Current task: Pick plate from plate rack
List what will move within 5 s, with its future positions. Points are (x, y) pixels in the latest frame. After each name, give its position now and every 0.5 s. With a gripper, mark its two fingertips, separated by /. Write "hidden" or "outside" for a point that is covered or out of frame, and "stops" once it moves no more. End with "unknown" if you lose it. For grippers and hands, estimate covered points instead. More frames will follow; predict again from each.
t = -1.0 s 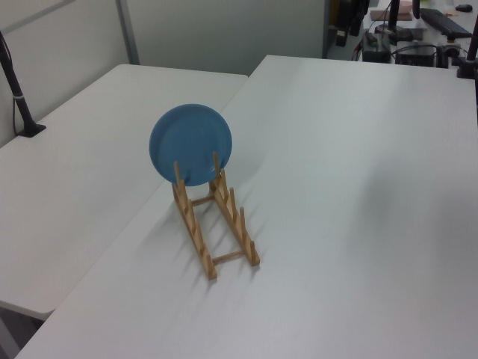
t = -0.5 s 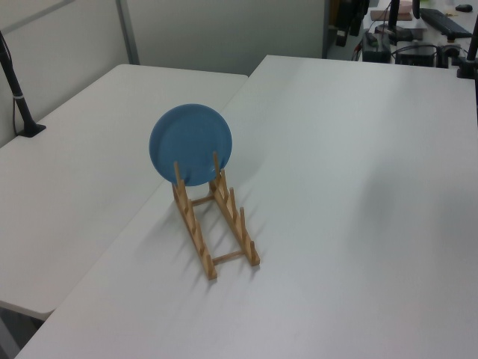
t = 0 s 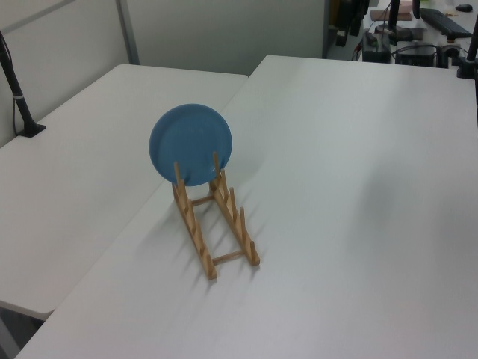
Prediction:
gripper: (353, 36)/(340, 46) (353, 36)/(340, 46) (352, 36)/(341, 47) (351, 41)/(341, 52) (320, 36)/(312, 48) (281, 42)/(273, 55) (245, 67)/(236, 82) (230, 92)/(219, 106) (224, 106)/(214, 119) (218, 116)/(214, 121) (215, 120)/(213, 122)

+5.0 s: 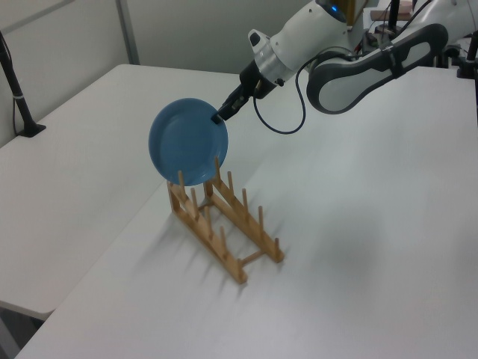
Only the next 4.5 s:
blue plate: (188, 142) (184, 124) (225, 91) (308, 100) (347, 112) (362, 144) (361, 153) stops
gripper: (215, 120)/(213, 122) (211, 105)/(210, 107) (253, 69)/(252, 70) (314, 71)/(314, 72) (353, 85)/(353, 86) (364, 121)/(364, 122) (364, 130)/(364, 131) (359, 98)/(358, 108) (373, 49)/(365, 57) (367, 38)/(353, 48)

